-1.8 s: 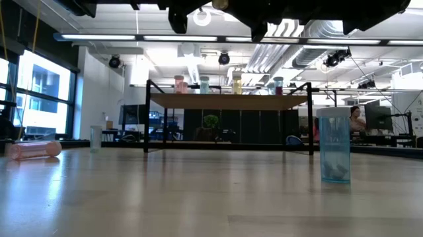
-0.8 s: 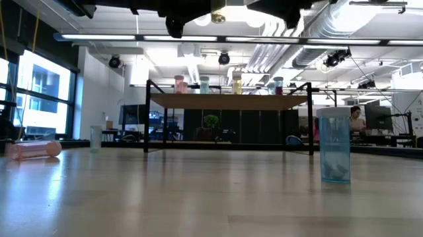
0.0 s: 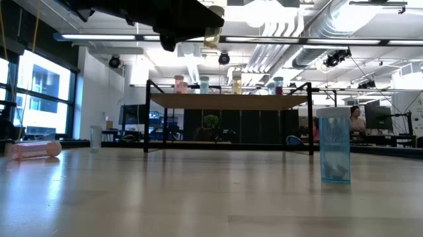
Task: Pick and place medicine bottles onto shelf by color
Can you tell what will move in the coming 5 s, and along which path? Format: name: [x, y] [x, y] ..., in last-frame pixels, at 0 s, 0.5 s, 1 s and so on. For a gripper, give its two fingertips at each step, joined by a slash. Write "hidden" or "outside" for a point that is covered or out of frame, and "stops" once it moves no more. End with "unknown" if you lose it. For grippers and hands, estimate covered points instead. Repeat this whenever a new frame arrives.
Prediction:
yellow medicine bottle: [213, 27] [214, 26] [214, 26] [216, 25] [216, 24] [215, 24] [219, 27] [226, 30] [234, 33] [240, 43] [243, 62]
robot's left gripper: [221, 30]/[223, 24] [221, 30]/[223, 24] [222, 28]/[224, 23] [223, 26]/[225, 21] [223, 24]/[226, 18] [223, 24]/[226, 18] [217, 34]/[224, 26] [213, 22]/[219, 13] [200, 16]/[205, 7] [193, 18]/[195, 9] [189, 28]/[191, 18]
robot's right gripper: outside [216, 4]/[215, 17] [212, 2]/[212, 16] [212, 5]/[212, 16] [213, 7]/[212, 16] [213, 9]/[213, 15] [215, 10]/[215, 15] [221, 6]/[222, 11] [230, 12]/[232, 16] [237, 28]/[240, 31] [239, 49]/[241, 53]

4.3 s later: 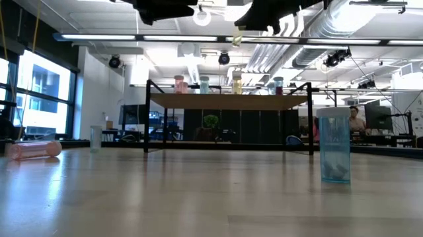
yellow medicine bottle: [239, 35] [241, 54] [243, 68] [241, 74] [240, 80] [241, 80] [237, 84] [238, 83] stops
robot's left gripper: [194, 12]/[197, 3] [189, 28]/[191, 18] stops
robot's right gripper: [235, 24]/[238, 28] [239, 39]/[241, 42] [241, 66]/[243, 69] [236, 58]/[239, 61] [235, 69]/[238, 71] [236, 70]/[239, 72] [233, 75]/[235, 77] [234, 72]/[236, 74] [234, 72]/[236, 74] [235, 74]/[238, 75] [237, 75]/[240, 76]

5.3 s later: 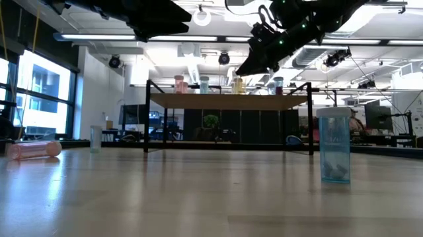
yellow medicine bottle: [241, 84] [240, 82] [238, 80] [236, 76] [244, 56] [252, 47] [241, 73] [237, 83] [239, 85] stops
robot's right gripper: [237, 74]/[239, 75] [236, 71]/[238, 73] [232, 68]/[235, 70] [235, 74]/[238, 76] [236, 32]/[237, 34] [258, 35]/[260, 38] [234, 65]/[237, 67] [235, 76]/[238, 78] stops

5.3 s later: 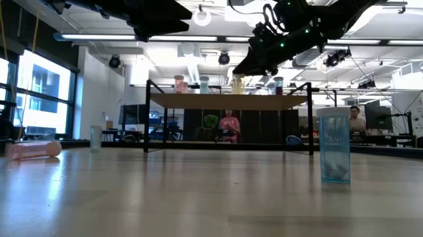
robot's left gripper: [189, 27]/[192, 17] [189, 27]/[192, 17] [182, 42]/[187, 37] [146, 72]/[152, 75] [109, 82]/[117, 83] [92, 96]/[106, 95] [86, 111]/[102, 112] [89, 120]/[106, 122] [87, 126]/[104, 130] [90, 129]/[105, 133] [93, 130]/[101, 132]
robot's right gripper: [233, 72]/[237, 75] [234, 63]/[238, 66] [243, 38]/[245, 44] [257, 25]/[257, 32] [260, 28]/[260, 35] stops

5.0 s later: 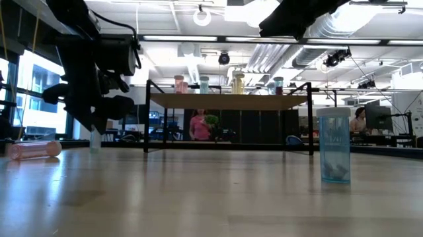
pale green medicine bottle: [95, 139] [96, 137] [107, 125] [139, 95] [162, 72] [185, 49] [195, 50] [202, 57] [205, 72] [204, 82] [204, 83]
robot's left gripper: [93, 130]/[101, 132] [94, 130]/[101, 133] [103, 120]/[111, 120] [144, 82]/[150, 80] [175, 34]/[179, 31] [185, 32]/[189, 29] [195, 63]/[199, 62] [200, 57]/[204, 55] [204, 65]/[208, 64] [203, 76]/[206, 76] [202, 78]/[206, 78]

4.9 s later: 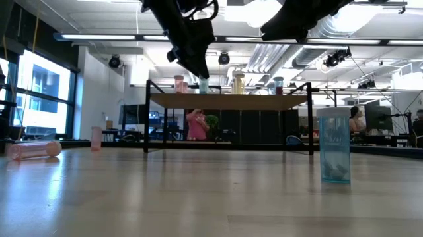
robot's left gripper: [202, 78]/[206, 78] [202, 78]/[206, 78] [202, 79]/[208, 78] [203, 74]/[209, 74] [203, 62]/[209, 61] [197, 49]/[201, 49] [179, 38]/[182, 34] [181, 46]/[183, 39] [180, 45]/[182, 36] [181, 43]/[182, 33] [181, 42]/[182, 32]
robot's right gripper: [262, 32]/[262, 40] [262, 33]/[262, 40] [262, 32]/[262, 40] [262, 33]/[262, 40] [262, 33]/[262, 40] [261, 31]/[262, 39] [266, 18]/[266, 27] [303, 16]/[300, 30] [363, 15]/[356, 33] outside outside

